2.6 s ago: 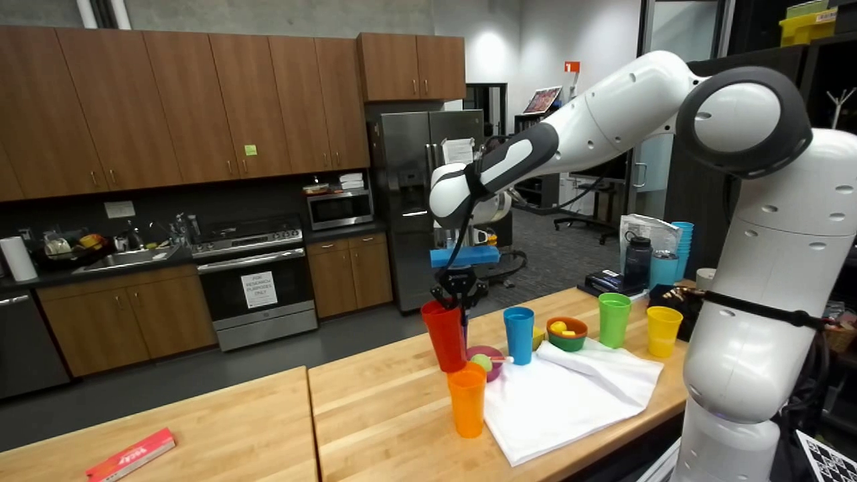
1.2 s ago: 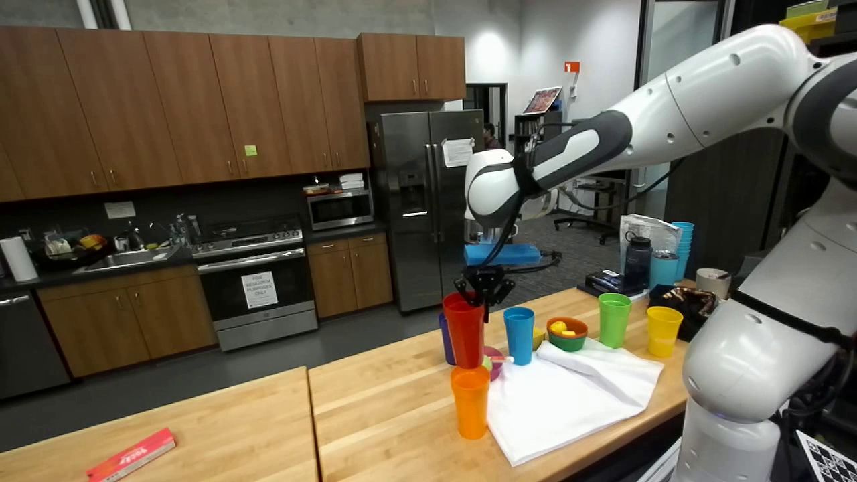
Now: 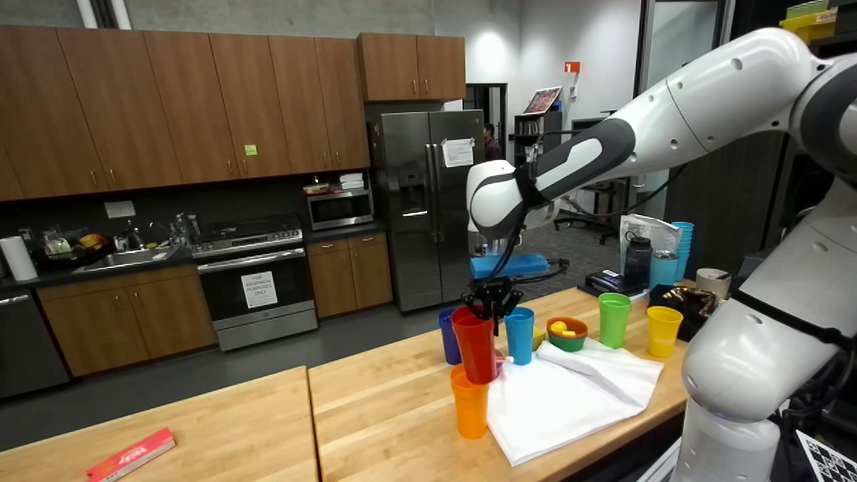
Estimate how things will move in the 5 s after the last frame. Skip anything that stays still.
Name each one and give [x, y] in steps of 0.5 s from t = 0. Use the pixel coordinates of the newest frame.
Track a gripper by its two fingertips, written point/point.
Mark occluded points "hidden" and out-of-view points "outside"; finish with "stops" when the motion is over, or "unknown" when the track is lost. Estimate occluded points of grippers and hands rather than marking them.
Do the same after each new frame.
red plastic cup: [475, 344] [471, 345] [467, 346] [464, 350] [467, 369] [469, 387] stops
gripper: [494, 335]/[491, 336] [491, 336]/[488, 336] [487, 336]/[484, 337] [482, 337]/[479, 338] [478, 337]/[476, 337] [484, 337]/[471, 338] [484, 336]/[470, 338] [490, 334]/[460, 336] [483, 323]/[446, 323] [483, 323]/[446, 323] [478, 333]/[443, 340]

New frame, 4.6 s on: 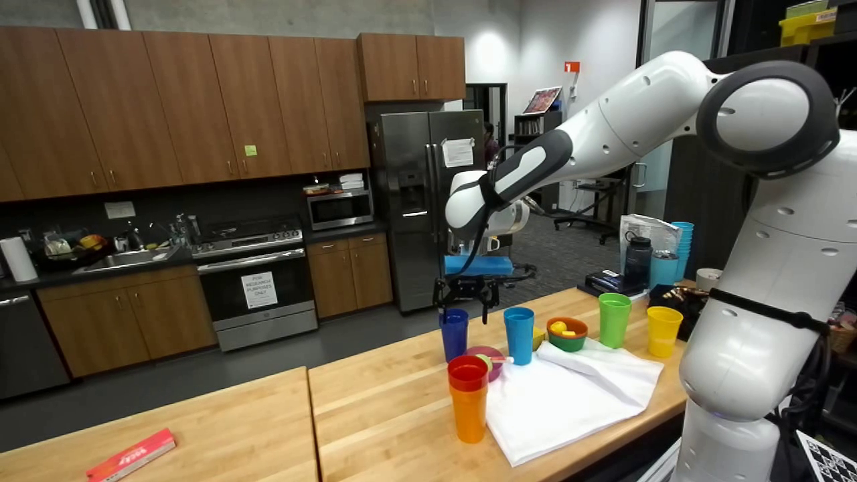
gripper: [483, 323]/[446, 323] [476, 336]/[440, 346] [475, 339]/[440, 350] [475, 339]/[440, 350] [475, 339]/[440, 350] [475, 339]/[440, 350] [486, 335]/[457, 353] [481, 310]/[465, 330] [475, 308]/[461, 328] [472, 306]/[460, 327] [462, 283]/[458, 304]

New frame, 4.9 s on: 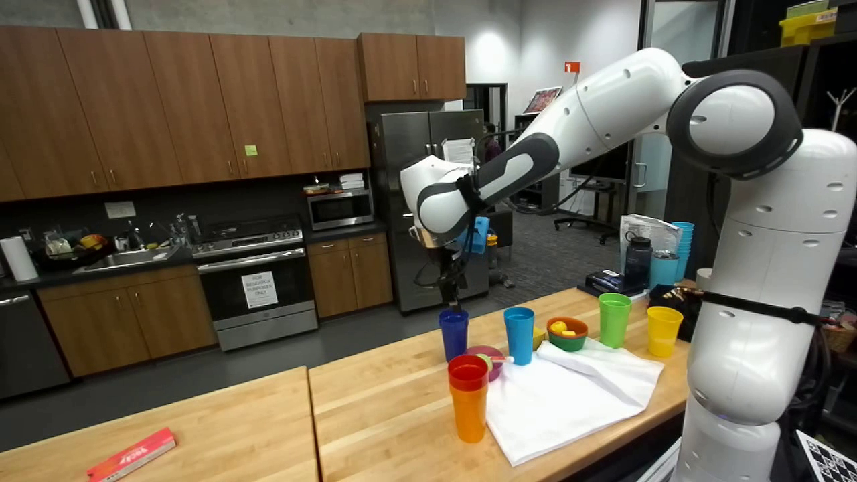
gripper: [464, 289]/[459, 311] [456, 276]/[456, 292] [449, 285]/[450, 297] [446, 293]/[445, 305] [453, 297]/[447, 309] [460, 315]/[452, 327] [462, 318]/[454, 332] [459, 322]/[451, 336] [453, 324]/[446, 339] [450, 330]/[447, 336] [448, 325]/[448, 326]

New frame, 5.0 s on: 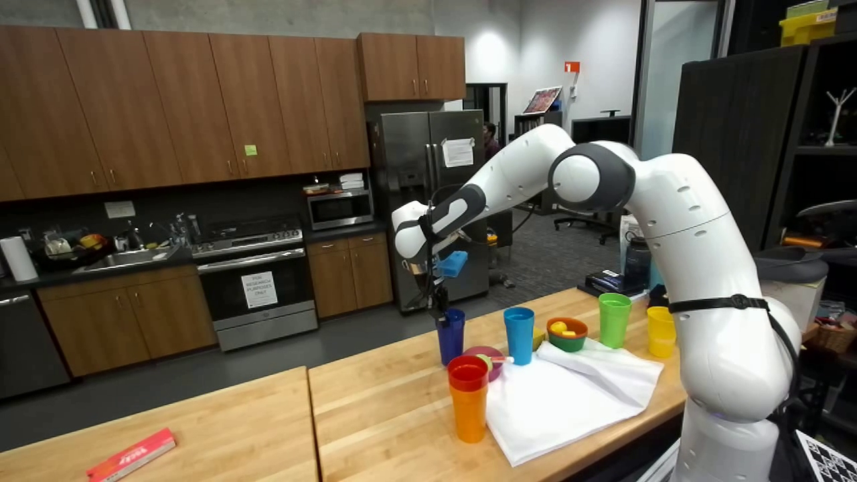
dark blue plastic cup: [450, 336] [456, 311] [474, 290] [482, 289] [479, 289] [470, 265] [475, 261] [485, 282] [494, 303] [489, 309] [478, 321]
gripper: [448, 325]/[448, 326] [448, 301]/[448, 302] [473, 279]/[473, 280] [480, 278]/[480, 279] [479, 278]/[478, 279] [477, 248]/[477, 249] [487, 240]/[488, 240] [499, 259]/[499, 259] [502, 277]/[503, 277] [498, 282]/[499, 282] [486, 296]/[487, 296]

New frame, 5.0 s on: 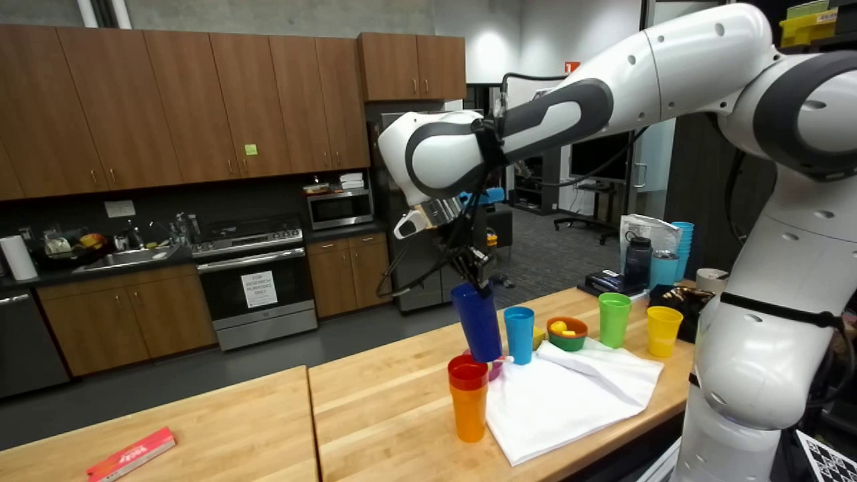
dark blue plastic cup: [478, 321] [469, 335] [459, 340] [447, 338] [445, 332] [448, 319] [462, 308] [484, 313] [501, 324] [496, 336] [486, 343]
gripper: [486, 296]/[487, 296] [479, 310]/[480, 310] [467, 315]/[468, 315] [457, 315]/[458, 315] [456, 311]/[457, 311] [458, 300]/[459, 300] [475, 289]/[476, 290] [496, 291]/[497, 291] [513, 299]/[514, 299] [509, 308]/[511, 308] [495, 318]/[496, 318]

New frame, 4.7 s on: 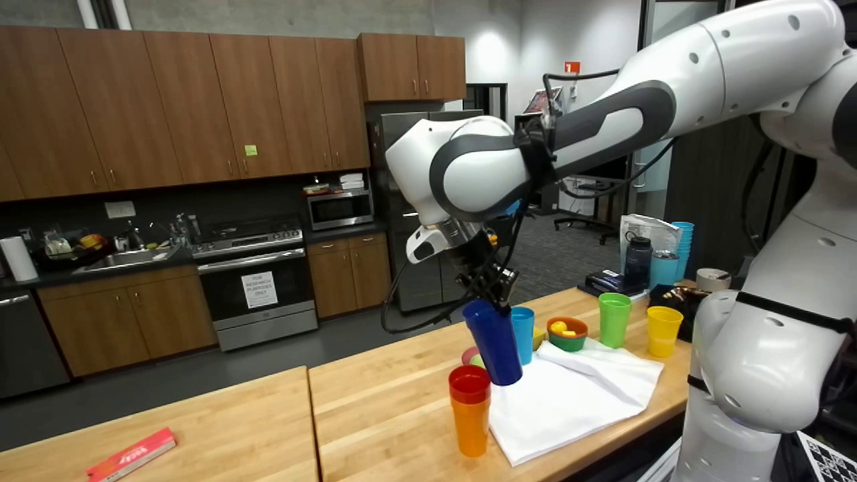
dark blue plastic cup: [494, 341] [480, 344] [465, 347] [459, 348] [459, 348] [460, 347] [461, 347] [462, 354] [467, 377] [471, 395] [471, 395]
gripper: [505, 313]/[507, 313] [486, 320]/[487, 320] [472, 323]/[473, 323] [471, 322]/[472, 322] [471, 320]/[472, 321] [472, 320]/[473, 321] [473, 320]/[474, 320] [473, 320]/[475, 320] [471, 320]/[476, 321] [467, 320]/[479, 323] [472, 316]/[497, 320]

